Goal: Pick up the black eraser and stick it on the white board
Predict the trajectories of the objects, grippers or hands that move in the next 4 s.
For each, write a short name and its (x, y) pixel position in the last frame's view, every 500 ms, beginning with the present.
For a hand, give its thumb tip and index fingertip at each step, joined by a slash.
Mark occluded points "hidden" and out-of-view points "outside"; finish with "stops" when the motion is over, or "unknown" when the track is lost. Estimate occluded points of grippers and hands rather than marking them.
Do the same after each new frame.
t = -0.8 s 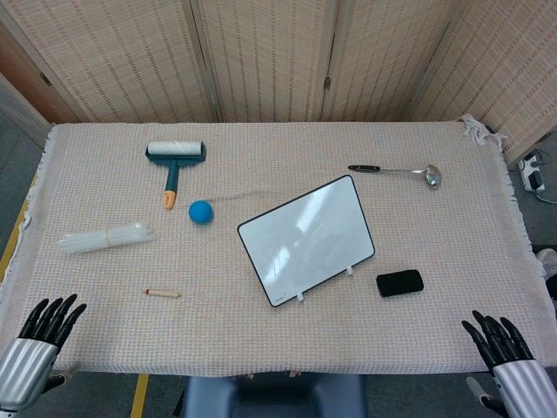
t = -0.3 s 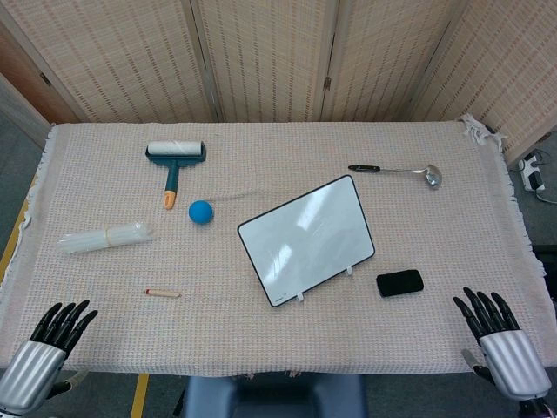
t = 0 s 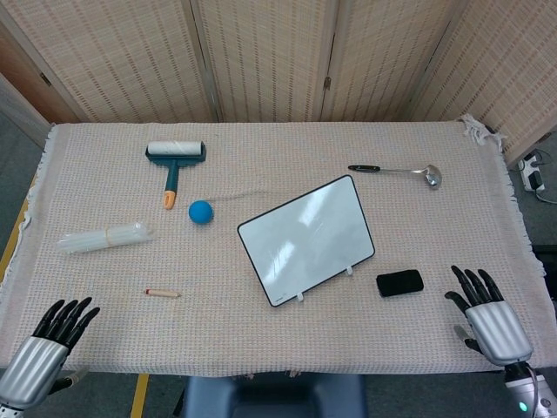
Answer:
black eraser: (399, 283) (399, 283) (399, 283) (402, 285) (393, 273) (355, 243) (328, 229) (322, 226) (322, 226)
left robot hand: (88, 368)/(99, 308) (84, 360)/(91, 301) (76, 353)/(79, 295) (75, 353)/(79, 295) (74, 354)/(78, 295) (71, 354)/(75, 294) (69, 356)/(73, 295) (67, 356)/(70, 295) (73, 356)/(77, 296)
right robot hand: (456, 327)/(446, 295) (431, 300)/(419, 269) (418, 298)/(404, 266) (412, 299)/(399, 268) (400, 286)/(390, 258) (363, 257)/(356, 229) (338, 244)/(328, 215) (331, 242)/(318, 201) (388, 285)/(375, 237)

